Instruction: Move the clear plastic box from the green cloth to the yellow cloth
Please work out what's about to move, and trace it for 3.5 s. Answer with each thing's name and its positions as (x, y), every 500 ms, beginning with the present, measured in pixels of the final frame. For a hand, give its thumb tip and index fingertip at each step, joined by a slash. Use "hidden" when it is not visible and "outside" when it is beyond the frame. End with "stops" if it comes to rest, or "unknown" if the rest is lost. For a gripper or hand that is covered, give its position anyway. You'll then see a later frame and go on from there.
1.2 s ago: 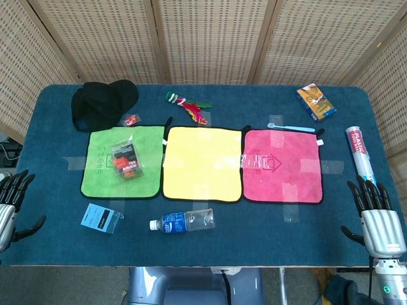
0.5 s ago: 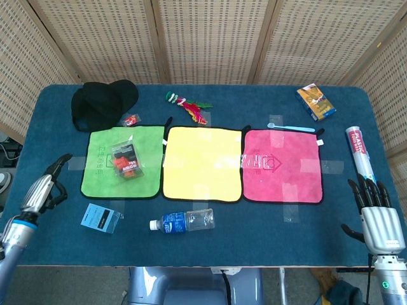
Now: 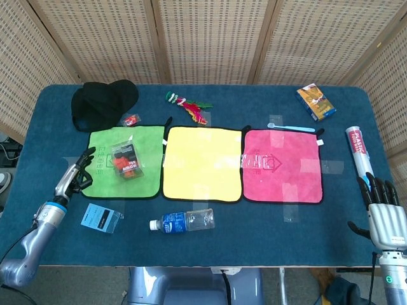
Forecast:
clear plastic box with red contents: (127, 160) (128, 161) (140, 164) (161, 165) (183, 166) (193, 168) stops
left robot hand: (84, 172)/(95, 149) (103, 167)/(110, 146) (123, 166)/(130, 144) (145, 164)/(152, 143) (170, 162)/(176, 140) (169, 156)/(176, 134) (130, 154)/(129, 120) (99, 165)/(85, 114)
right robot hand: (348, 222)/(358, 177) (349, 222)/(359, 176) (352, 221)/(363, 175) (353, 221)/(364, 175) (355, 220)/(368, 175) (356, 220)/(368, 175) (354, 221)/(366, 175) (351, 222)/(362, 175)

